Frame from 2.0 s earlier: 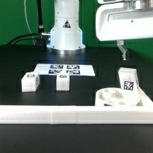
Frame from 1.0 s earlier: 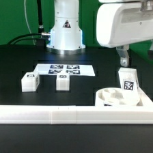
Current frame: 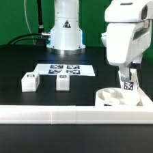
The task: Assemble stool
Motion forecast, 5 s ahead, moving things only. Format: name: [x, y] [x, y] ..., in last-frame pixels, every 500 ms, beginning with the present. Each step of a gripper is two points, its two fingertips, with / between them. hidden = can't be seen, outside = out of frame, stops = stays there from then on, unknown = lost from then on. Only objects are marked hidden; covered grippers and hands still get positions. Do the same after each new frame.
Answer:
white stool leg: [129, 84] [129, 84] [130, 84] [132, 84] [134, 84] [135, 85] [137, 85] [137, 85] [136, 86] [135, 86] [134, 86]
round white stool seat: [117, 101] [117, 101] [117, 101] [118, 101] [118, 101] [118, 101] [118, 101] [117, 100] [116, 98] stops
gripper: [128, 79]/[136, 71] [129, 78]/[134, 74] [128, 78]/[136, 74] [126, 78]/[141, 76] [127, 76]/[143, 77] [129, 76]/[143, 77] [134, 75]/[144, 78] [136, 75]/[142, 78] [139, 76]/[138, 79] [142, 74]/[135, 79] [135, 51]/[130, 53]

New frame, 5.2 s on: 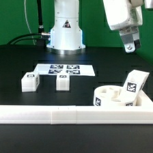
gripper: [137, 48]/[133, 50] [115, 51]/[116, 51] [94, 52]/[97, 52] [94, 54]/[109, 55] [90, 55]/[115, 54] [76, 60]/[105, 59] [71, 63]/[98, 60] [44, 73]/[70, 72] [46, 74]/[72, 72] [47, 75]/[73, 74] [49, 79]/[74, 77]

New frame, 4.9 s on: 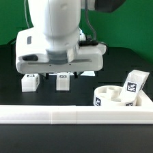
white stool leg: [63, 81] [63, 81] [63, 81] hidden hidden hidden [71, 63] [76, 63] [86, 61] [95, 59] [100, 62]
gripper: [48, 78]/[73, 77] [52, 81]/[76, 81] [49, 81]/[72, 83] [49, 78]/[72, 80] [55, 79]/[69, 80] [58, 74]/[70, 75] [64, 60]/[77, 62] [70, 58]/[84, 59] [75, 61]/[89, 62] [86, 57]/[101, 58] [91, 59]/[106, 59]

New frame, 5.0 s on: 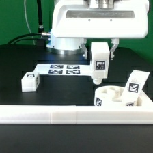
white stool leg: [100, 62] [102, 64] [104, 68] [104, 72] [106, 75] [106, 77] [105, 78] stops
gripper: [91, 59]/[106, 59] [93, 61]/[109, 61] [95, 65]/[110, 66] [96, 70]/[111, 70] [99, 72]/[114, 72] [99, 75]/[113, 75] [97, 76]/[112, 76] [89, 72]/[118, 73] [86, 55]/[116, 55] [85, 59]/[115, 59] [86, 59]/[116, 58]

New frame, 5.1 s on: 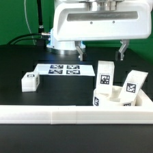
white stool leg: [133, 87] [133, 87] [132, 87] [134, 86] [135, 84] [135, 83] stops
white stool leg: [105, 79] [104, 79] [103, 79] [105, 79] [110, 80] [114, 81] [116, 81] stops
gripper: [86, 60]/[116, 59] [87, 70]/[117, 69] [95, 69]/[110, 69] [97, 69]/[112, 70] [104, 69]/[115, 72] [111, 69]/[116, 73] [112, 66]/[118, 71] [111, 62]/[128, 67] [107, 63]/[136, 64] [105, 64]/[136, 64] [112, 68]/[136, 65]

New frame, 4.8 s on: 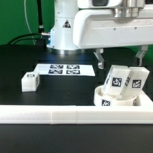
white stool leg: [135, 83] [135, 83] [135, 83] [135, 83] [134, 83] [134, 82] [134, 82] [132, 80] [126, 79] [115, 79] [108, 80]
white stool leg: [116, 81] [116, 81] [116, 81] [116, 81] [115, 81] [115, 82] [116, 82] [117, 83] [121, 83] [127, 84] [130, 84]
round white stool seat: [115, 98] [115, 98] [115, 98] [115, 98] [115, 97] [115, 98] [115, 98] [115, 97] [115, 97] [117, 99] [118, 101]
gripper: [105, 68]/[134, 65] [112, 69]/[132, 65] [113, 74]/[119, 67] [115, 76]/[114, 69] [113, 74]/[113, 70] [110, 74]/[117, 71] [109, 73]/[123, 73] [110, 73]/[125, 74] [115, 74]/[130, 76] [128, 74]/[139, 77] [130, 74]/[141, 77]

